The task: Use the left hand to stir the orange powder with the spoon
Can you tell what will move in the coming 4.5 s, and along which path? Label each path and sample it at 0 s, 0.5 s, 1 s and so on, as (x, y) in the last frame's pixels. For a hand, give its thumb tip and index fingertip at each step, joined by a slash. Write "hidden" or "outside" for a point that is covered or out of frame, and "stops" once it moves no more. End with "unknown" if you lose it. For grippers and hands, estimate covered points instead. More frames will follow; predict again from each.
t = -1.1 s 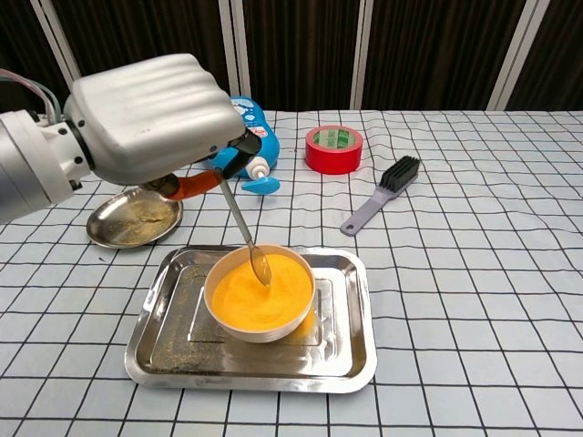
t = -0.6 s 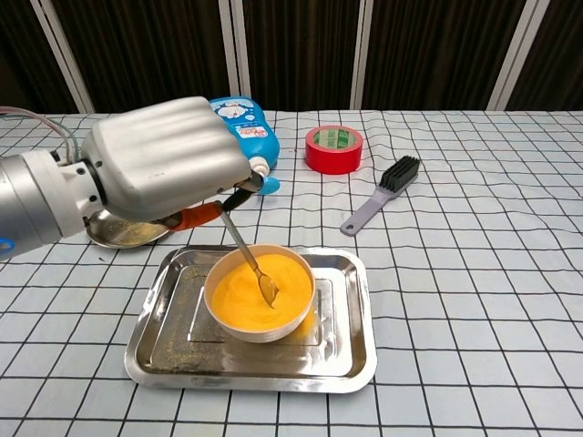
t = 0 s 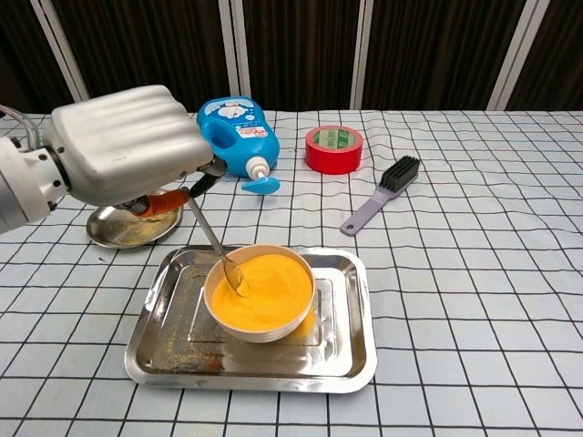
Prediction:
metal spoon: (219, 248) (220, 235) (229, 243) (249, 240) (240, 228) (232, 218) (189, 192) (111, 169) (94, 186) (115, 190)
five-fingered robot hand: (185, 196)/(193, 192) (193, 184)/(202, 181) (207, 193)/(216, 190) (231, 189)/(240, 185) (216, 173)/(225, 170) (204, 162)/(213, 158) (156, 143)/(163, 138) (72, 135)/(77, 129) (51, 164)/(55, 154) (67, 183)/(69, 167)

